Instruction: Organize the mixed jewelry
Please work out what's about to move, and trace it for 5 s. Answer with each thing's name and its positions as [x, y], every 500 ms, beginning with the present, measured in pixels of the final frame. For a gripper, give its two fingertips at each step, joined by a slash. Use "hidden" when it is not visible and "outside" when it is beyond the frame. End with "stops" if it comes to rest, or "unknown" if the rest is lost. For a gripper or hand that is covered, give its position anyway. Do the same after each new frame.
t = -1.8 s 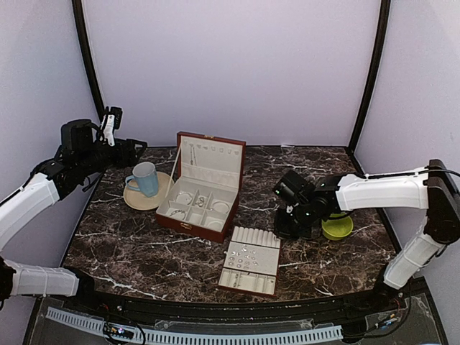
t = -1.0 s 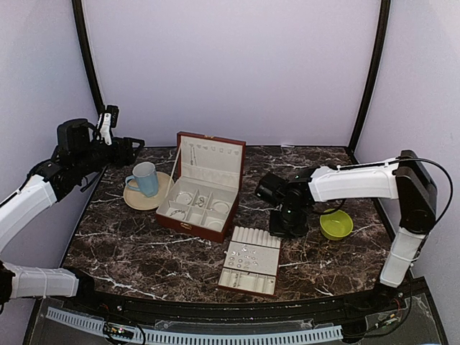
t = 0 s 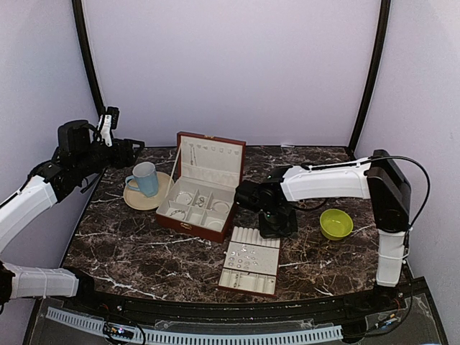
robot's right gripper: [281, 234]/[281, 234] [281, 234]/[282, 234] [279, 235]/[279, 235] [273, 237]/[275, 236] [270, 237]/[275, 235] [264, 232]/[268, 232] [272, 235]/[272, 235] [273, 233]/[274, 233] [274, 235]/[274, 235] [273, 236]/[274, 236] [274, 226]/[280, 226]

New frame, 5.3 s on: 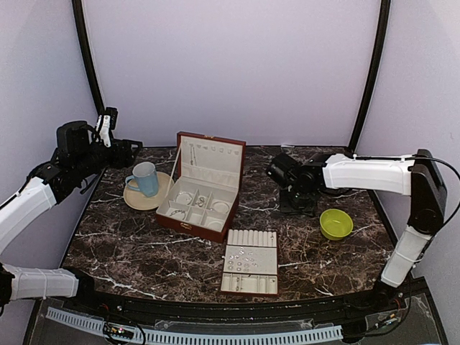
robot's left gripper: [124, 142]/[141, 144] [121, 144]/[140, 146] [121, 143]/[139, 146] [121, 143]/[139, 146] [121, 143]/[139, 146] [121, 143]/[139, 146] [121, 143]/[139, 146] [122, 144]/[139, 146] [164, 156]/[180, 160] [217, 178]/[231, 179] [237, 182]/[247, 182]
robot's right gripper: [290, 209]/[299, 209] [306, 198]/[312, 197] [306, 202]/[310, 201] [305, 205]/[309, 204] [306, 204]/[309, 203] [306, 201]/[311, 200] [307, 202]/[309, 201] [309, 202]/[310, 202] [307, 190]/[308, 190] [270, 180]/[271, 180] [253, 175]/[254, 175]

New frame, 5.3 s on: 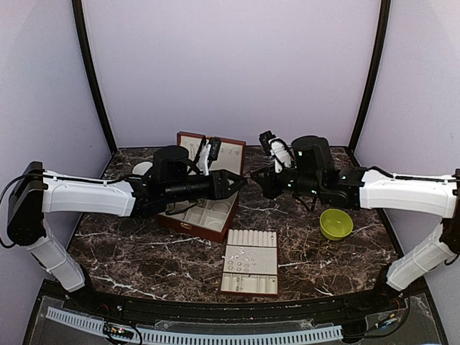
small gold ring: [249, 175] [247, 175] [246, 176] [245, 177] [241, 176] [241, 176] [243, 177] [243, 179] [246, 183] [262, 206] [270, 223]
robot's left gripper: [239, 181]/[246, 181] [243, 180]/[245, 180] [243, 180]/[246, 180] [245, 180]/[245, 180] [242, 180]/[242, 180] [237, 177]/[237, 177] [240, 180]/[240, 180] [240, 181]/[240, 181] [235, 181]/[239, 185] [207, 206]/[217, 211] [176, 169]/[189, 173]
robot's right gripper: [252, 175]/[252, 175] [249, 177]/[250, 176] [249, 176]/[249, 176] [248, 177]/[249, 177] [251, 169]/[263, 164] [251, 172]/[253, 172] [246, 181]/[246, 181] [244, 180]/[244, 180] [245, 181]/[245, 181] [264, 205]/[265, 205] [271, 224]/[272, 225]

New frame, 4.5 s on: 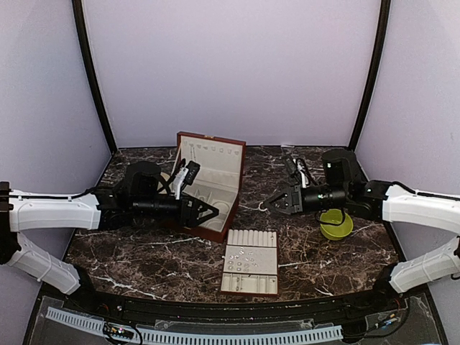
small gold ring: [262, 206] [270, 223] [266, 229] hidden hidden hidden hidden hidden [267, 238] hidden hidden
robot's left gripper: [207, 206]/[217, 211] [176, 169]/[189, 173] [161, 163]/[177, 170] stops
robot's right gripper: [264, 205]/[265, 205] [271, 224]/[272, 225] [266, 228]/[268, 228] [271, 232]/[272, 232] [271, 235]/[273, 235] [269, 235]/[271, 236] [268, 237]/[270, 237] [268, 236]/[271, 237] [269, 231]/[272, 231] [269, 231]/[270, 232] [269, 234]/[269, 234]

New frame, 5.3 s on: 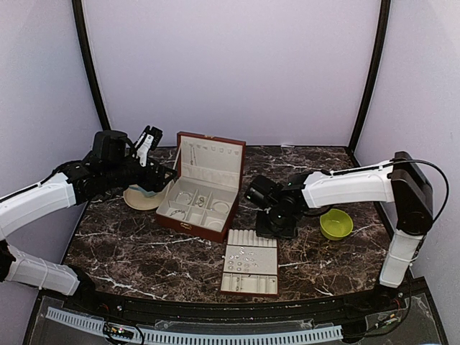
robot's left gripper: [159, 164]/[176, 173] [159, 164]/[176, 173] [159, 164]/[176, 173] [158, 163]/[175, 172] [137, 157]/[158, 163] [129, 155]/[150, 159] [130, 156]/[151, 160] [131, 157]/[152, 161] [131, 157]/[152, 161] [132, 157]/[153, 162] [171, 166]/[184, 177]
robot's right gripper: [268, 235]/[268, 235] [268, 236]/[268, 236] [267, 236]/[267, 236] [268, 231]/[274, 231] [294, 199]/[306, 201] [303, 193]/[310, 193] [300, 194]/[305, 194] [300, 197]/[304, 197] [302, 197]/[302, 197] [304, 189]/[304, 189] [294, 198]/[294, 198]

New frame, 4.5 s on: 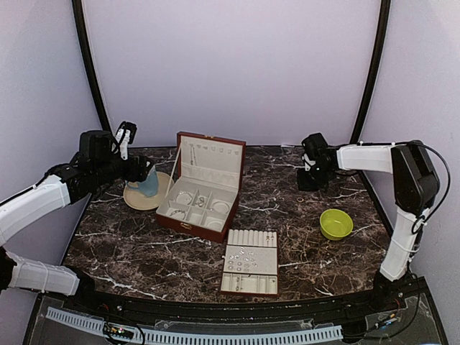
small gold ring: hidden hidden [255, 210] [235, 208] [234, 208] [234, 208] [234, 208] [233, 212] [232, 220] [233, 227] [232, 228]
robot's left gripper: [133, 157]/[153, 162] [176, 168]/[189, 179] [213, 199]/[222, 197] [224, 207]/[229, 202] [228, 208]/[231, 203] [232, 207]/[234, 205] [235, 208]/[235, 208] [234, 210]/[234, 210] [229, 217]/[229, 218] [230, 225]/[230, 225] [230, 227]/[230, 227]
robot's right gripper: [304, 188]/[304, 188] [291, 199]/[291, 199] [255, 208]/[255, 208] [237, 202]/[237, 202] [236, 204]/[236, 204] [236, 204]/[237, 204] [237, 204]/[237, 204] [246, 198]/[252, 193] [240, 215]/[242, 211] [235, 227]/[235, 225] [235, 228]/[235, 228]

